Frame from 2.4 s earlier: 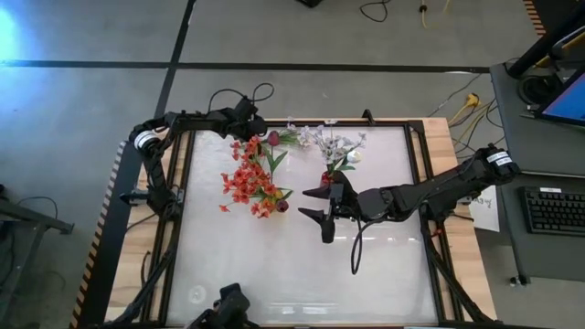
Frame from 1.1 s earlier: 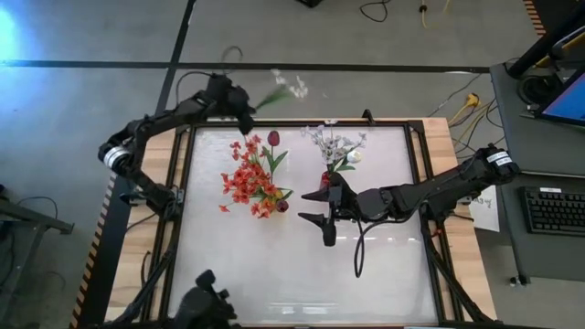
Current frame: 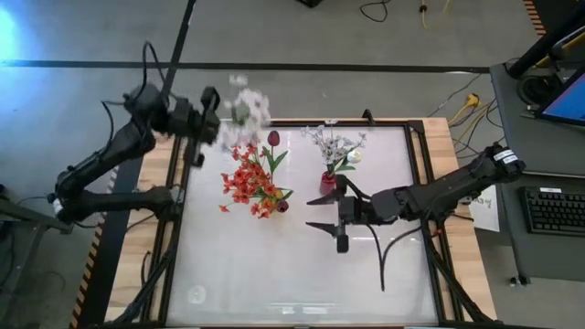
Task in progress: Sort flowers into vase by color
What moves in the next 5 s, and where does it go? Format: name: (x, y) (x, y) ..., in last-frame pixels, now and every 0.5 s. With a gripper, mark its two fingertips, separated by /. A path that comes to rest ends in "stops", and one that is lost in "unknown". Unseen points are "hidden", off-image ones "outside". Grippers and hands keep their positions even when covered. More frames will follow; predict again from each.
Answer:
white blossom bunch with green stem: (240, 119) (267, 184) (270, 212) (248, 211) (231, 232) (233, 235) (253, 247) (274, 258) (283, 261) (290, 262) (300, 255)
robot's left gripper: (239, 131)/(239, 131) (258, 185)/(258, 185) (260, 209)/(260, 209) (241, 218)/(241, 218) (228, 223)/(228, 223) (229, 222)/(229, 222) (256, 242)/(256, 242) (270, 245)/(270, 245) (272, 245)/(272, 245) (275, 251)/(275, 251) (274, 244)/(272, 259)
robot's right gripper: (307, 220)/(307, 203) (309, 227)/(308, 210) (313, 239)/(311, 222) (333, 236)/(331, 220) (337, 235)/(335, 219) (335, 233)/(333, 217) (321, 237)/(320, 219) (305, 249)/(303, 229) (280, 265)/(278, 236) (270, 259)/(270, 253) (279, 252)/(279, 252)

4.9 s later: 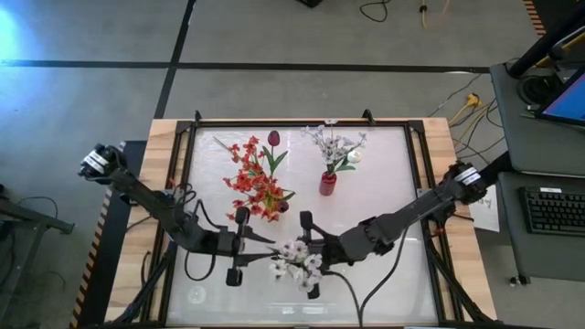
white blossom bunch with green stem: (295, 263) (319, 225) (343, 186) (358, 159) (353, 153) (350, 151) (350, 150) (351, 150) (353, 150) (349, 154) (346, 159)
pale white blossom spray: (333, 146) (333, 146) (333, 146) (333, 146) (332, 146) (331, 146) (326, 146) (316, 154) (312, 158) stops
white tulip: (346, 163) (346, 163) (346, 163) (346, 163) (346, 163) (346, 162) (344, 161) (338, 158) (335, 156) stops
robot's left gripper: (275, 245)/(274, 254) (255, 239)/(252, 258) (251, 218)/(249, 237) (250, 223)/(249, 241) (242, 242)/(238, 260) (240, 239)/(237, 256) (239, 238)/(236, 255) (239, 236)/(237, 253) (239, 236)/(237, 253) (241, 233)/(241, 250) (242, 234)/(242, 251)
robot's right gripper: (273, 256)/(273, 255) (320, 222)/(320, 221) (338, 180)/(338, 180) (337, 160)/(337, 160) (337, 149)/(338, 148) (336, 148)/(337, 148) (336, 146)/(336, 145) (330, 153)/(331, 152) (332, 152)/(333, 151) (328, 156)/(329, 156) (328, 158)/(329, 158)

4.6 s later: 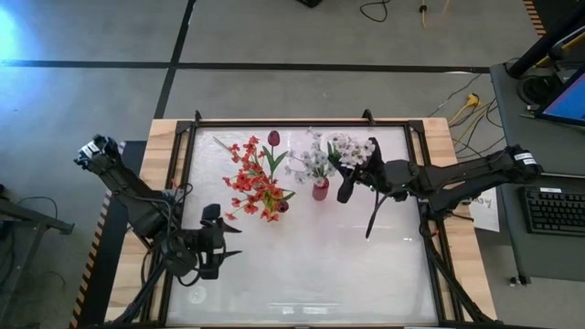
white blossom bunch with green stem: (348, 155) (345, 160) (341, 164) (339, 164) (337, 164) (335, 165) stops
robot's left gripper: (241, 233)/(241, 251) (243, 234)/(242, 252) (243, 231)/(244, 249) (244, 232)/(244, 249) (244, 232)/(244, 249) (245, 223)/(248, 240) (238, 263)/(236, 278) (242, 266)/(243, 278) (248, 260)/(252, 273) (255, 255)/(263, 271) (266, 245)/(277, 259)
robot's right gripper: (328, 156)/(329, 156) (327, 160)/(327, 160) (323, 166)/(323, 166) (325, 165)/(325, 164) (323, 167)/(323, 167) stops

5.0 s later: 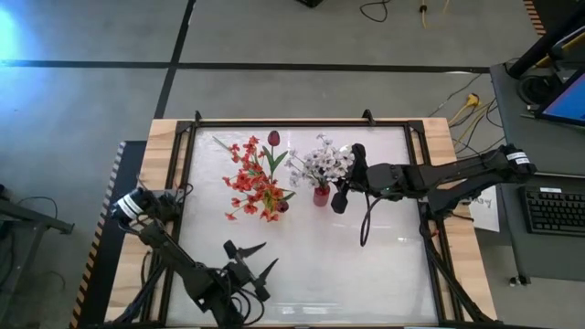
white blossom bunch with green stem: (331, 167) (330, 168) (328, 171) (329, 176) (330, 176) (332, 177) (328, 180) (327, 184) (330, 189) stops
red vase: (321, 195) (320, 198) (320, 198) (321, 199) (321, 199) (322, 200) (327, 202) stops
pale white blossom spray: (312, 165) (312, 167) (311, 168) (314, 169) (316, 169) (316, 170) (314, 173) (315, 174) (320, 172) (323, 170) (326, 168)
white tulip: (337, 162) (337, 165) (337, 166) (337, 168) (337, 168) (337, 167) (337, 165) (342, 165) (348, 166) stops
robot's left gripper: (267, 244)/(277, 258) (259, 252)/(269, 267) (273, 245)/(284, 260) (285, 249)/(297, 262) (295, 252)/(307, 264) (295, 249)/(308, 262) (296, 246)/(309, 258) stops
robot's right gripper: (320, 170)/(320, 170) (319, 172)/(319, 172) (319, 173)/(319, 172) (321, 180)/(321, 179) (322, 181)/(322, 180) (322, 182)/(322, 181) (323, 184)/(323, 183) (325, 188)/(325, 188) (326, 190)/(326, 189) (325, 192)/(327, 187) (325, 197)/(328, 183)

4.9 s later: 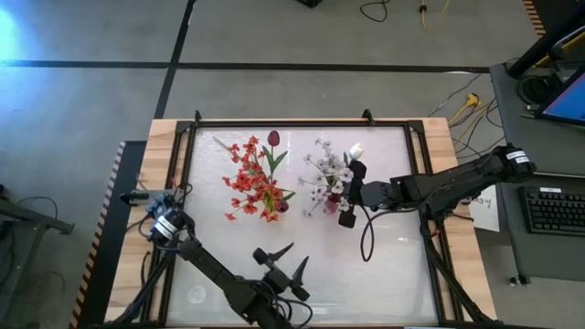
robot's left gripper: (295, 243)/(308, 255) (291, 240)/(304, 253) (282, 236)/(295, 251) (257, 204)/(268, 224) (216, 109)/(228, 126) (213, 97)/(221, 109) (221, 98)/(224, 110) (229, 137)/(230, 146) (239, 153)/(237, 163) (237, 161)/(236, 165) (235, 158)/(235, 158)
robot's right gripper: (325, 196)/(328, 184) (326, 196)/(331, 180) (331, 194)/(336, 178) (337, 198)/(341, 182) (342, 199)/(344, 183) stops

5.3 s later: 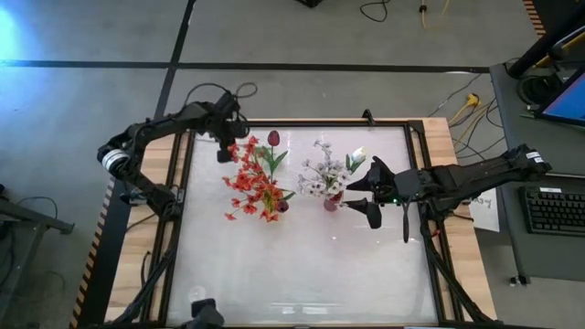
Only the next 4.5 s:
white tulip: (247, 149) (247, 149) (244, 156) (245, 149) (241, 151) (239, 153) (238, 127) (240, 110) (258, 162) (277, 214)
robot's left gripper: (234, 144)/(234, 144) (225, 150)/(225, 150) (239, 146)/(240, 151) (239, 149)/(240, 158) (240, 156)/(240, 156) (243, 155)/(243, 155) (236, 109)/(236, 109) (237, 113)/(237, 113) (237, 155)/(237, 155) (274, 211)/(274, 211)
robot's right gripper: (343, 202)/(345, 188) (343, 202)/(345, 189) (343, 202)/(345, 189) (343, 202)/(345, 188) (343, 202)/(345, 188) (343, 202)/(345, 188) (344, 202)/(346, 188) (346, 213)/(346, 200) (352, 226)/(347, 213) (361, 230)/(350, 210)

